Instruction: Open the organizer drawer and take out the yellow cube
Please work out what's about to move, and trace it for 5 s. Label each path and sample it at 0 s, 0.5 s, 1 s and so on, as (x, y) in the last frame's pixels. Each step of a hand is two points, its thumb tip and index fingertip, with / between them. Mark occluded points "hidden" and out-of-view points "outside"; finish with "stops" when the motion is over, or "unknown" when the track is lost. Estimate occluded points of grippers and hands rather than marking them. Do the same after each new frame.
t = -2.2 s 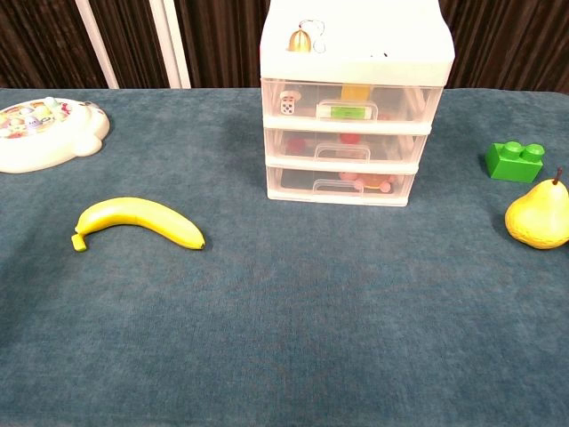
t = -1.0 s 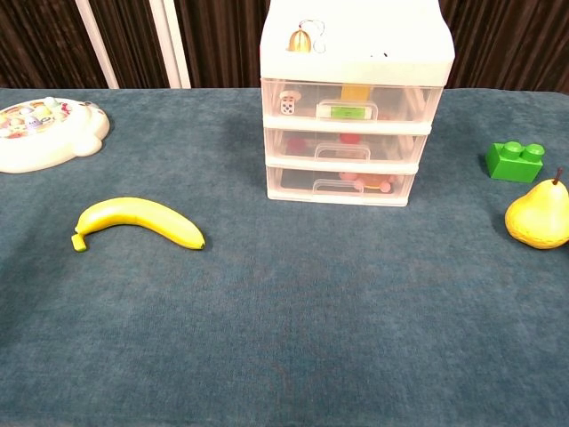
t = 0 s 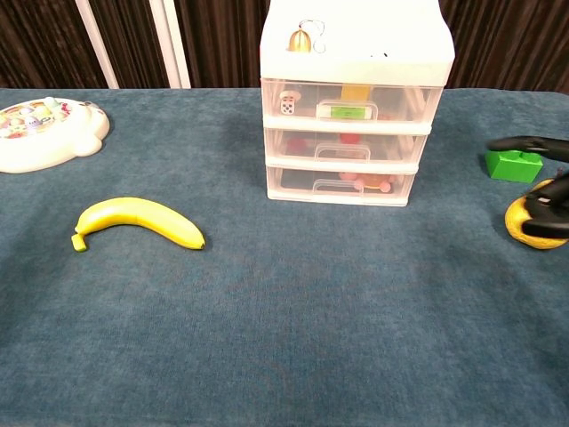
black and silver robot hand: (525, 228)/(489, 145) (444, 197)/(432, 129) (393, 179)/(393, 119) (359, 169)/(366, 114) (335, 165)/(345, 113) (326, 163)/(336, 114) (314, 159)/(325, 114) (309, 161)/(320, 118) (305, 157)/(317, 117) (302, 158)/(315, 117) (301, 164)/(313, 121)

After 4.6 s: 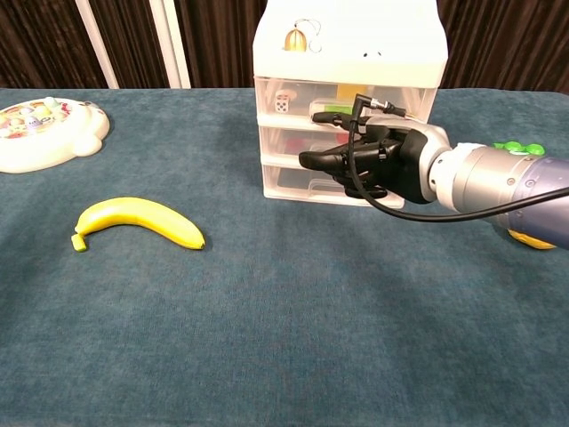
yellow cube: (351, 89) (351, 92) (350, 96) (350, 101) (349, 104) (348, 108) (347, 113) (347, 119) (347, 122) stops
clear plastic drawer: (344, 91) (344, 94) (342, 97) (341, 103) (339, 107) (337, 111) (336, 117) (334, 123) (333, 126) (333, 131) (333, 133)
black and silver robot hand: (301, 159)/(315, 117) (301, 165)/(313, 122) (301, 172)/(309, 126) (301, 179)/(306, 130) (299, 187)/(302, 135) (297, 195)/(299, 139) (297, 206)/(296, 145) (296, 217)/(294, 152) (300, 222)/(295, 157) (314, 230)/(304, 163) (365, 222)/(340, 140)

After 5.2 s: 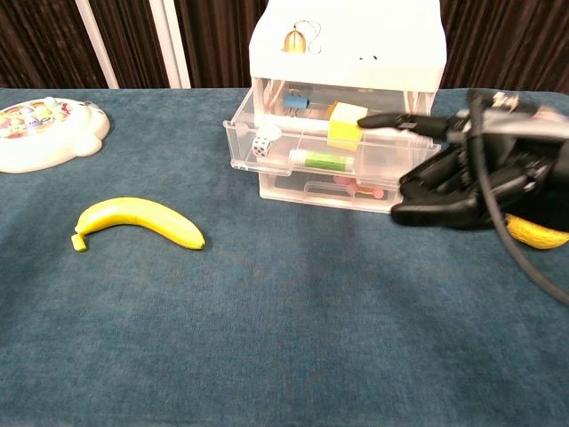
black and silver robot hand: (394, 214)/(360, 123) (446, 149)/(394, 60) (447, 121)/(381, 34) (415, 109)/(338, 30) (378, 118)/(295, 52) (365, 132)/(280, 81) (369, 137)/(289, 97) (376, 138)/(299, 107) (375, 138)/(308, 112) (373, 140)/(318, 118) (371, 140)/(325, 120)

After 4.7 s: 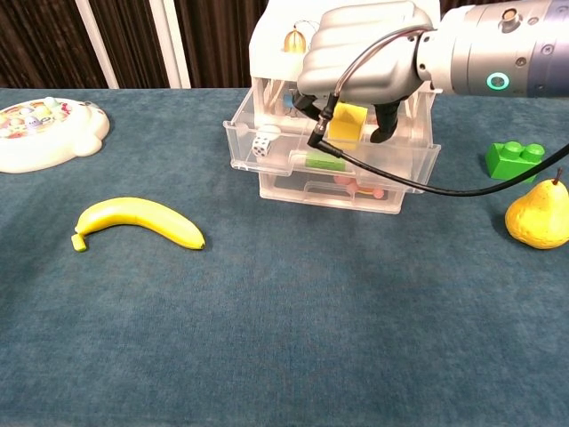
yellow cube: (347, 126) (350, 126) (350, 123) (355, 99) (399, 50) (492, 9) (552, 75) hidden (567, 259) (550, 261) (518, 264)
black and silver robot hand: (373, 140)/(321, 119) (370, 140)/(328, 121) (367, 138)/(332, 118) (370, 117)/(336, 94) (416, 64)/(382, 46) (511, 20)/(477, 5) (560, 94)/(531, 65) (567, 162)/(557, 135) (567, 236)/(563, 209) (553, 275)/(539, 245) (529, 284)/(500, 250)

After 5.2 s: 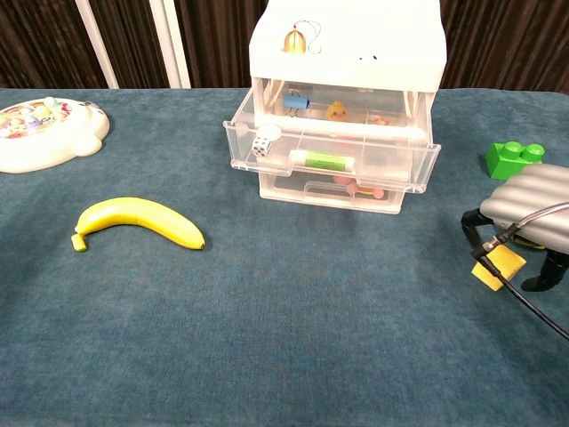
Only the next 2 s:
black and silver robot hand: (525, 286)/(480, 252) (557, 264)/(491, 205) outside outside outside

